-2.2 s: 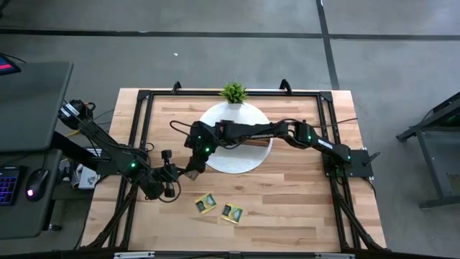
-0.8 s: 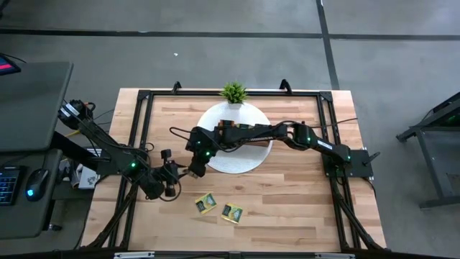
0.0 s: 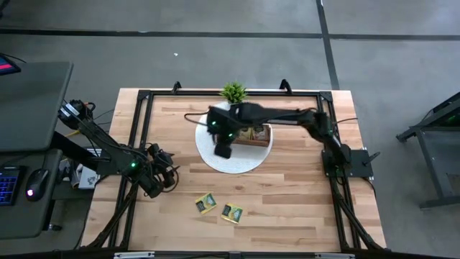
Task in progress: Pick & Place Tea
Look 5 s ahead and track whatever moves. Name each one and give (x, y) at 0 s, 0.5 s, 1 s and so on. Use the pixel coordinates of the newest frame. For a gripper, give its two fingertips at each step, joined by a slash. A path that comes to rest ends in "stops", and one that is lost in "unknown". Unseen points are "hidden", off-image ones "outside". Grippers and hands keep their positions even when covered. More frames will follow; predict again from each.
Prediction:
robot's left gripper: (175, 155)/(180, 166) (175, 155)/(180, 166) (177, 156)/(183, 166) (178, 156)/(184, 166) (178, 156)/(184, 166) (178, 157)/(183, 167) (177, 157)/(183, 167) (177, 158)/(183, 168) (177, 158)/(183, 168) (182, 161)/(187, 173) (186, 175)/(187, 187)
robot's right gripper: (217, 144)/(217, 144) (250, 125)/(250, 125) (253, 123)/(253, 123) (261, 126)/(261, 126) (259, 130)/(259, 130) (259, 131)/(259, 130) (257, 130)/(260, 126) (257, 125)/(259, 121) (259, 134)/(260, 133) (259, 160)/(259, 160) (240, 183)/(240, 183)

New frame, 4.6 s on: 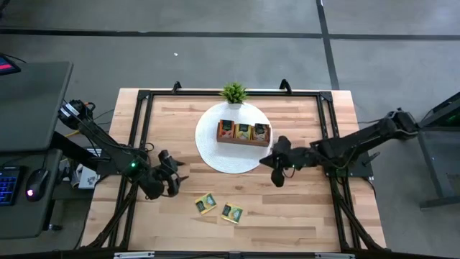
yellow and green tea packet: (206, 203) (206, 203) (206, 203) (206, 203) (206, 203) (206, 203) (206, 203) (206, 203) (204, 200) (203, 198) (202, 194)
robot's left gripper: (185, 164)/(189, 176) (186, 178)/(187, 190) (189, 190)/(189, 202) (193, 199)/(194, 210) (193, 200)/(194, 211) (192, 201)/(195, 210) (191, 203)/(195, 210) (192, 201)/(197, 207) stops
robot's right gripper: (259, 161)/(259, 161) (232, 187)/(232, 187) (211, 197)/(211, 197) (215, 205)/(215, 205) (210, 203)/(210, 203) (211, 203)/(211, 203) (211, 203)/(211, 203) (211, 202)/(211, 202) (208, 205)/(208, 205) (203, 194)/(203, 194) (202, 190)/(202, 190)

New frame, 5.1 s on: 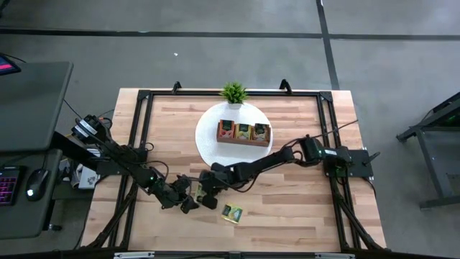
yellow and green tea packet: (202, 194) (202, 194) (202, 193) (202, 193) (200, 194) (199, 193) (197, 193) (195, 194) (196, 193) (201, 187) (213, 175)
robot's left gripper: (192, 200)/(198, 206) (192, 200)/(198, 206) (192, 200)/(198, 206) (192, 199)/(198, 205) (192, 199)/(198, 205) (193, 197)/(199, 203) (194, 194)/(200, 199) (194, 196)/(195, 197) (194, 197)/(194, 197) (199, 193)/(199, 193) (204, 182)/(204, 182)
robot's right gripper: (202, 189)/(202, 189) (206, 191)/(206, 191) (206, 190)/(206, 190) (207, 185)/(207, 185) (208, 191)/(208, 191) (204, 196)/(204, 196) (200, 196)/(200, 196) (200, 197)/(200, 197) (205, 189)/(205, 189) (209, 177)/(209, 175) (211, 182)/(212, 174)

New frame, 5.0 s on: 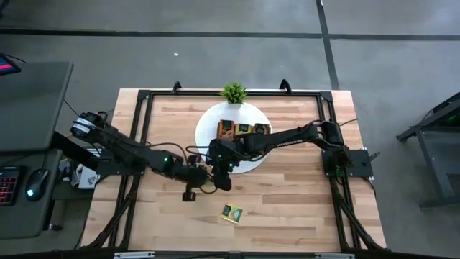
yellow and green tea packet: (213, 175) hidden hidden hidden hidden hidden hidden (241, 137) (243, 134) (248, 130) (252, 127)
robot's left gripper: (204, 182)/(204, 182) (211, 175)/(211, 175) (211, 174)/(211, 174) (211, 174)/(211, 174) (212, 173)/(212, 173) (211, 172)/(211, 172) (202, 160)/(202, 162) (193, 147)/(193, 151) (216, 139)/(217, 143) (239, 123)/(239, 126) (244, 122)/(244, 128)
robot's right gripper: (211, 182)/(212, 174) (210, 180)/(210, 173) (212, 175)/(213, 171) (215, 174)/(216, 168) (213, 171)/(213, 166) (213, 166)/(213, 166) (218, 162)/(218, 162) (227, 148)/(227, 148) (249, 136)/(249, 136) (257, 130)/(257, 130) (258, 128)/(258, 128)

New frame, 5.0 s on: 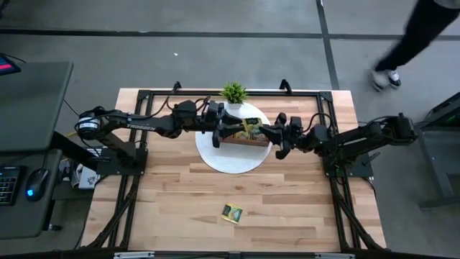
yellow and green tea packet: (252, 127) (252, 127) (252, 127) (252, 127) (252, 128) (251, 130) (250, 131) (246, 131) stops
robot's left gripper: (244, 122)/(244, 128) (244, 120)/(244, 127) (246, 119)/(246, 126) (253, 119)/(253, 126) (253, 122)/(253, 122) (253, 122)/(253, 122) (252, 126)/(252, 126) (247, 131)/(247, 131) (245, 126)/(245, 126) stops
robot's right gripper: (258, 128)/(258, 128) (257, 128)/(257, 128) (257, 128)/(257, 128) (257, 128)/(257, 128) (257, 128)/(257, 128) (257, 129)/(257, 129) (258, 129)/(258, 123) (270, 119)/(273, 113) stops

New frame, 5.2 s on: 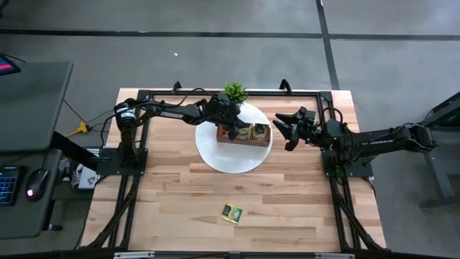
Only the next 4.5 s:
robot's left gripper: (246, 125)/(246, 126) (246, 123)/(247, 128) (241, 130)/(241, 134) (226, 163)/(225, 166) (212, 193)/(211, 196) (214, 204)/(214, 208) (218, 205)/(219, 208) (221, 203)/(222, 210) (220, 208)/(221, 216) (220, 209)/(221, 216)
robot's right gripper: (272, 121)/(274, 115) (272, 122)/(274, 116) (267, 136)/(269, 130) (254, 158)/(255, 152) (244, 198)/(244, 197) (243, 217)/(243, 217) (238, 213)/(238, 213) (237, 216)/(237, 216) stops

